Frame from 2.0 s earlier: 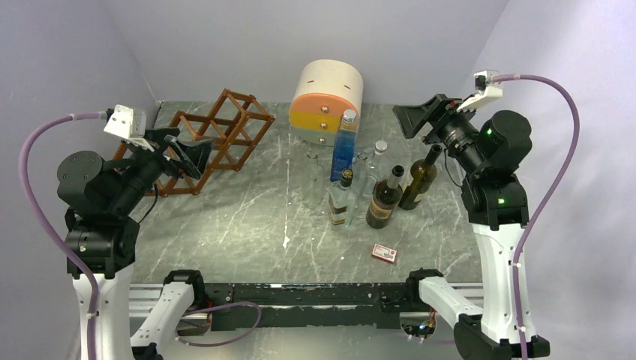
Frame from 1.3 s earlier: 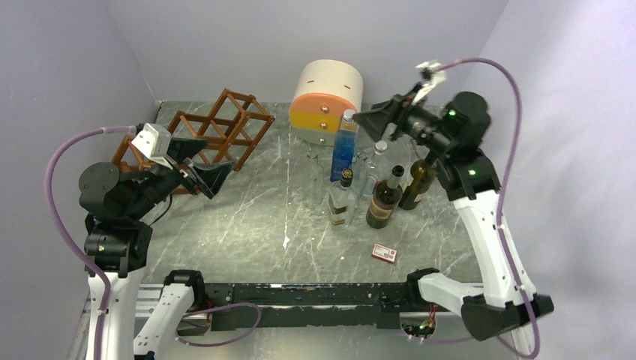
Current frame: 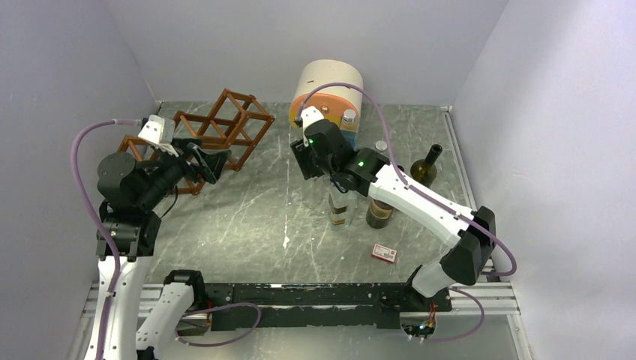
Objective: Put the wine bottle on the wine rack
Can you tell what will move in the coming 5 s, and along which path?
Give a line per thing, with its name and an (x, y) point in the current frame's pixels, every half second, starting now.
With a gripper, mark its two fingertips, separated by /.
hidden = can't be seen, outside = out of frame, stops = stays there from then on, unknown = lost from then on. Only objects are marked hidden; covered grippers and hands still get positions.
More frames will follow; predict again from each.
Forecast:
clear uncapped glass bottle: (316, 185) (316, 185) (296, 175) (279, 164) (271, 160) (268, 158) (264, 156) (266, 165) (268, 172) (271, 163) (273, 151)
robot's left gripper: (203, 140)/(230, 150) (214, 142)/(237, 152) (243, 160)/(261, 174) (249, 160)/(269, 179) (257, 154)/(276, 177) (259, 153)/(270, 169) (259, 147)/(264, 166) (259, 149)/(262, 168) (259, 159)/(262, 177) (256, 153)/(263, 181) (256, 146)/(268, 176)
robot's right gripper: (302, 164)/(317, 156) (304, 160)/(312, 156) (293, 149)/(301, 144) (284, 138)/(292, 134) (279, 132)/(288, 130) (275, 134)/(293, 131) (284, 150)/(306, 134) (273, 172)/(292, 153) (269, 188)/(284, 174) (270, 187)/(282, 175) (274, 150)/(291, 143)

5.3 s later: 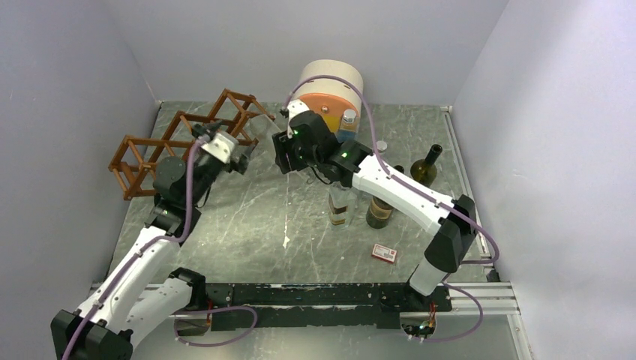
clear uncapped glass bottle: (275, 143) (263, 160) (253, 165) (244, 162) (235, 158) (228, 153) (223, 149) stops
robot's left gripper: (223, 121)/(253, 140) (174, 118)/(212, 120) (165, 122)/(201, 117) (168, 122)/(203, 118) (170, 123)/(205, 118) (171, 123)/(206, 118) (174, 124)/(208, 120) (174, 124)/(208, 120) (175, 123)/(209, 118) (178, 122)/(212, 119) (181, 121)/(215, 119)
robot's right gripper: (278, 160)/(295, 152) (266, 181)/(282, 172) (257, 192)/(272, 184) (246, 182)/(260, 176) (235, 176)/(249, 170) (230, 170)/(244, 165) (226, 165)/(240, 161) (226, 164)/(248, 160) (235, 169)/(256, 163) (243, 178)/(251, 175) (238, 173)/(248, 170)

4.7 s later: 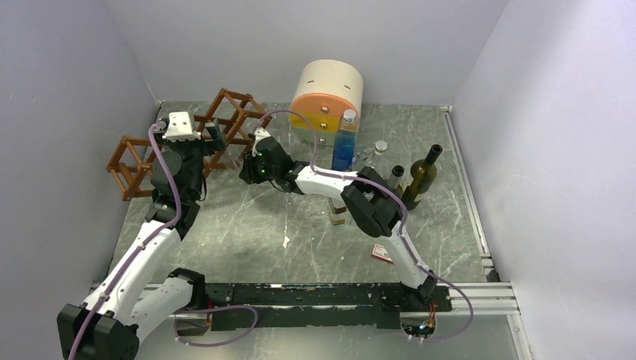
clear bottle with black and gold label: (341, 200) (341, 200) (341, 200) (341, 200) (341, 200) (340, 199) (329, 191) (301, 168) (295, 167) (289, 168) (282, 179)
robot's left gripper: (180, 122)/(215, 119) (180, 121)/(215, 119) (169, 118)/(205, 115) (172, 117)/(208, 115) (179, 117)/(215, 116) (184, 117)/(219, 117) (239, 131)/(264, 151) (284, 161)/(294, 190) (293, 167)/(301, 195) (289, 163)/(297, 185) (279, 172)/(286, 193)
robot's right gripper: (241, 176)/(247, 174) (236, 175)/(252, 170) (258, 127)/(279, 123) (328, 135)/(353, 133) (333, 168)/(355, 162) (339, 174)/(348, 171) (329, 164)/(338, 162) (310, 140)/(319, 138) (300, 140)/(309, 139) (297, 142)/(308, 139) (298, 148)/(324, 133)

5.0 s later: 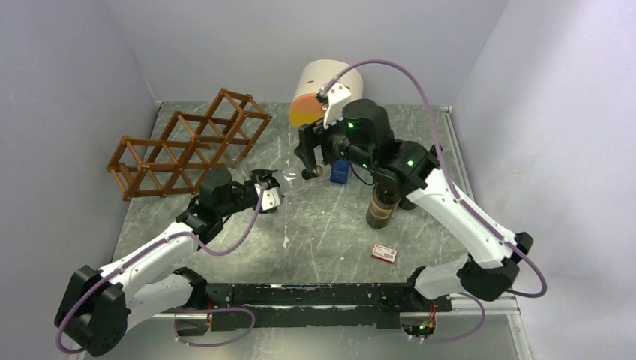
clear bottle with black and gold label: (281, 180) (280, 183) (281, 182) (281, 181) (288, 180) (305, 184) (292, 199) (255, 213) (230, 213) (220, 205) (215, 205)
robot's left gripper: (278, 172)/(285, 194) (276, 174)/(281, 195) (274, 177)/(279, 198) (272, 174)/(278, 194) (268, 160)/(280, 187) (205, 104)/(241, 117) (197, 98)/(231, 100) (185, 105)/(220, 106) (186, 123)/(219, 121) (192, 123)/(225, 121) (192, 124)/(224, 122)
robot's right gripper: (296, 151)/(322, 135) (282, 184)/(302, 166) (274, 196)/(291, 180) (275, 193)/(290, 179) (290, 181)/(310, 169) (303, 187)/(323, 178) (290, 209)/(306, 197) (248, 227)/(262, 212) (226, 218)/(242, 205) (219, 211)/(236, 199) (213, 212)/(230, 201)

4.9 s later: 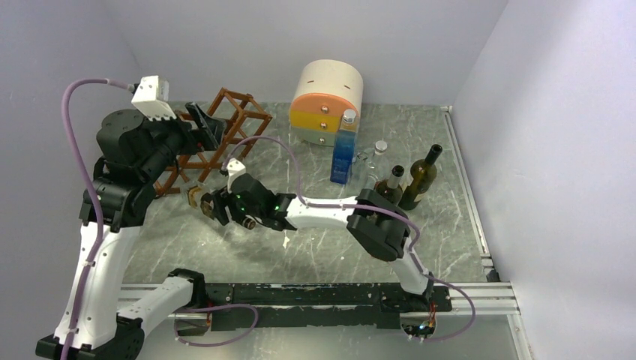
clear bottle with black and gold label: (216, 205) (214, 204) (214, 198) (208, 195) (203, 192) (196, 186) (188, 180) stops
robot's left gripper: (192, 124)/(224, 122) (192, 126)/(224, 124) (193, 126)/(225, 125) (192, 126)/(224, 125) (192, 125)/(225, 121) (182, 124)/(217, 120) (184, 131)/(218, 128) (186, 139)/(220, 136) (184, 137)/(218, 134) (176, 129)/(211, 128) (176, 130)/(211, 130)
robot's right gripper: (214, 211)/(231, 200) (212, 209)/(229, 199) (213, 205)/(231, 196) (207, 202)/(225, 194) (199, 196)/(217, 190) (189, 187)/(207, 183) (182, 181)/(200, 177) (180, 180)/(199, 176) (180, 174)/(203, 168) (190, 173)/(213, 167) (200, 198)/(219, 188)

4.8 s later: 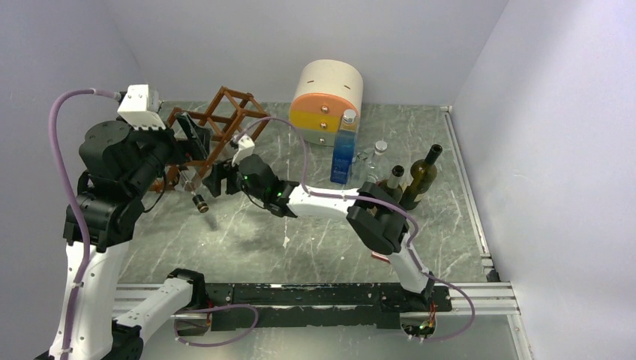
clear bottle with silver cap: (371, 175) (371, 175) (371, 175) (371, 175) (371, 175) (371, 175) (371, 175) (371, 175) (353, 176) (322, 168) (295, 160)
robot's left gripper: (175, 129)/(211, 129) (179, 133)/(214, 133) (180, 134)/(215, 134) (179, 134)/(214, 133) (176, 134)/(210, 130) (204, 155)/(233, 152) (218, 136)/(245, 137) (239, 112)/(263, 122) (244, 128)/(266, 140) (256, 142)/(275, 164) (272, 153)/(287, 179)
robot's right gripper: (204, 182)/(224, 173) (198, 211)/(212, 204) (197, 206)/(204, 204) (200, 205)/(217, 199) (255, 144)/(275, 140) (335, 123)/(362, 124) (346, 145)/(372, 145) (352, 156)/(371, 156) (354, 158)/(364, 157) (325, 144)/(335, 143) (307, 138)/(315, 136)

